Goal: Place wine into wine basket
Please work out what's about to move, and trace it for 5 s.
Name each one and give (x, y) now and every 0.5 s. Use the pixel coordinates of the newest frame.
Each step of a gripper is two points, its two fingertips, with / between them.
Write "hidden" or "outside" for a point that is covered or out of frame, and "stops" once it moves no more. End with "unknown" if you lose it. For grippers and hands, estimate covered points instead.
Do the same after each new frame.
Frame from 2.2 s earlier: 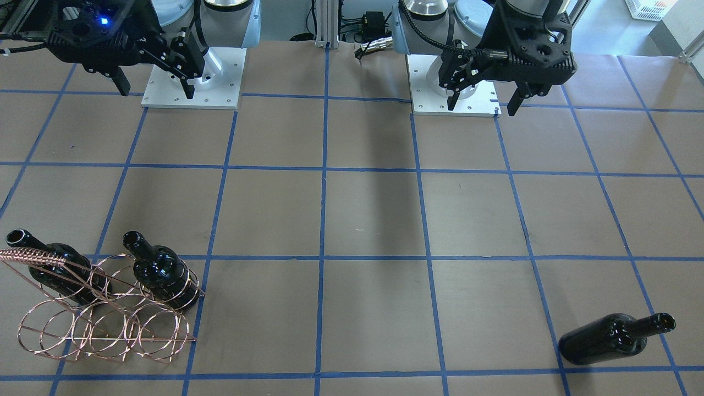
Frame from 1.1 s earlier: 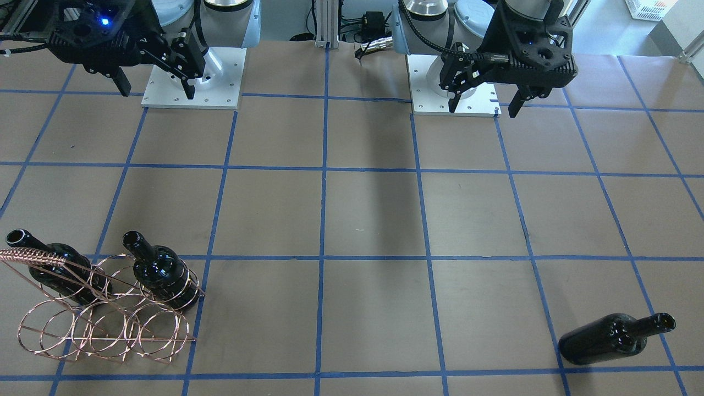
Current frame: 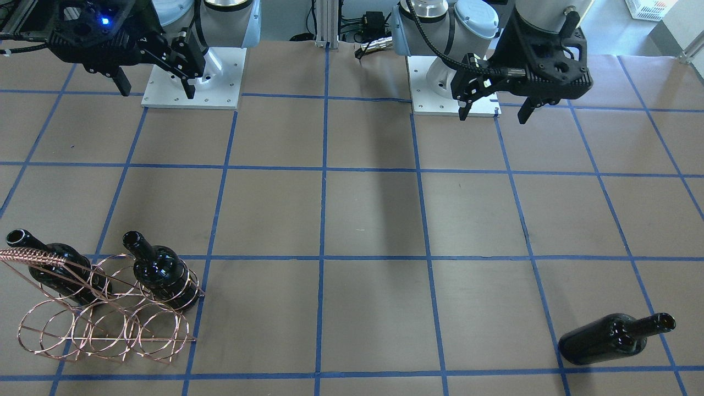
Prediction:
robot's left gripper: (517, 121)/(463, 118) (560, 123)/(507, 125) (603, 133)/(550, 138) (653, 183)/(597, 184) (673, 245)/(622, 246) (677, 286)/(628, 288) (685, 312)/(635, 314) (683, 324)/(635, 329) (673, 332)/(630, 337) (669, 335)/(628, 338) (657, 338)/(633, 339)

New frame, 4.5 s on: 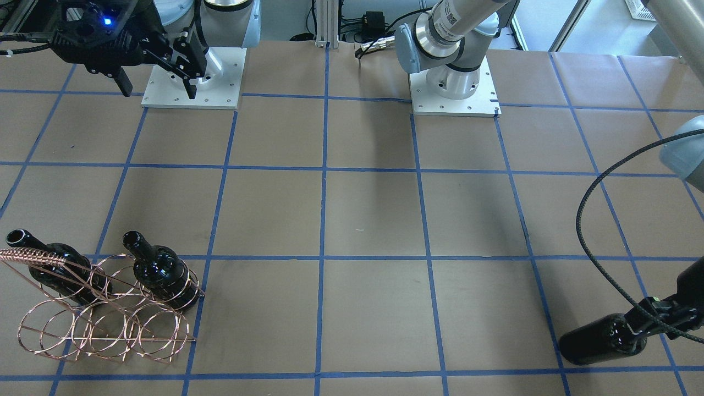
dark wine bottle: (612, 338) (610, 337) (604, 333) (586, 323) (564, 311) (494, 280) (424, 248) (391, 236) (364, 227) (339, 218) (339, 218)
robot's left gripper: (669, 335)/(628, 338) (659, 337)/(632, 339) (652, 337)/(636, 338) (654, 330)/(637, 331) (604, 309)/(587, 311) (521, 278)/(504, 281) (440, 238)/(422, 239) (384, 215)/(367, 215) (360, 209)/(343, 207) (349, 210)/(333, 209) (349, 212)/(332, 210)

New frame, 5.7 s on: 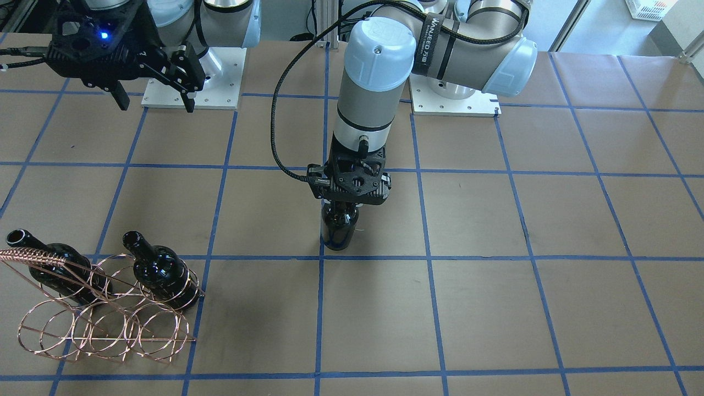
dark wine bottle: (339, 218) (337, 218) (337, 218) (337, 218) (337, 218) (337, 218) (337, 218) (337, 218) (337, 218) (311, 203) (259, 184)
robot's left gripper: (349, 212)/(332, 210) (357, 209)/(324, 206) (370, 192)/(321, 188) (419, 160)/(362, 158) (504, 161)/(450, 166) (527, 141)/(476, 146) (528, 126)/(477, 131) (534, 124)/(483, 129) (540, 126)/(489, 129) (540, 126)/(488, 130) (535, 126)/(483, 129)
robot's right gripper: (188, 111)/(127, 108) (188, 112)/(127, 108) (207, 119)/(146, 115) (249, 136)/(190, 132) (301, 157)/(246, 152) (349, 183)/(298, 176) (354, 202)/(305, 196) (355, 198)/(313, 194) (347, 195)/(327, 193) (338, 186)/(320, 185) (248, 149)/(228, 149)

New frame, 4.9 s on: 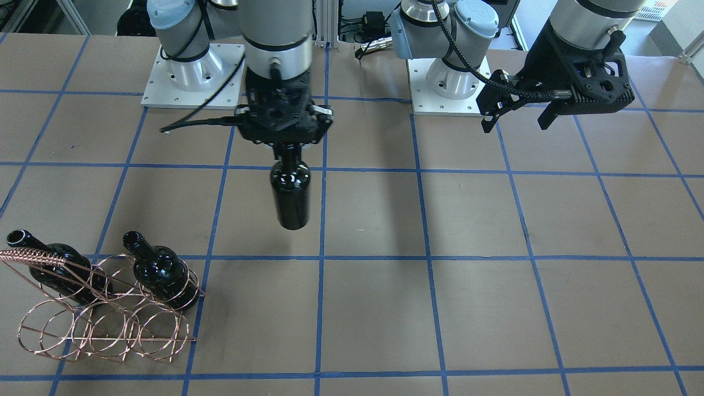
dark wine bottle: (290, 190) (160, 164) (113, 182) (77, 205) (84, 231) (91, 246) (98, 251) (104, 257) (111, 264) stops
robot's left gripper: (537, 126)/(485, 129) (517, 121)/(465, 121) (487, 117)/(433, 113) (479, 118)/(426, 112) (478, 118)/(425, 112) (480, 118)/(426, 112) (482, 118)/(429, 113) (482, 118)/(429, 114) (483, 118)/(429, 113) (488, 116)/(434, 112) (499, 118)/(443, 115)
robot's right gripper: (279, 155)/(259, 155) (150, 128)/(127, 129) (72, 135)/(46, 137) (42, 181)/(14, 184) (44, 207)/(15, 211) (68, 214)/(42, 219) (66, 217)/(40, 222) (77, 226)/(52, 231) (89, 237)/(66, 242) (103, 229)/(50, 241) (106, 186)/(36, 197)

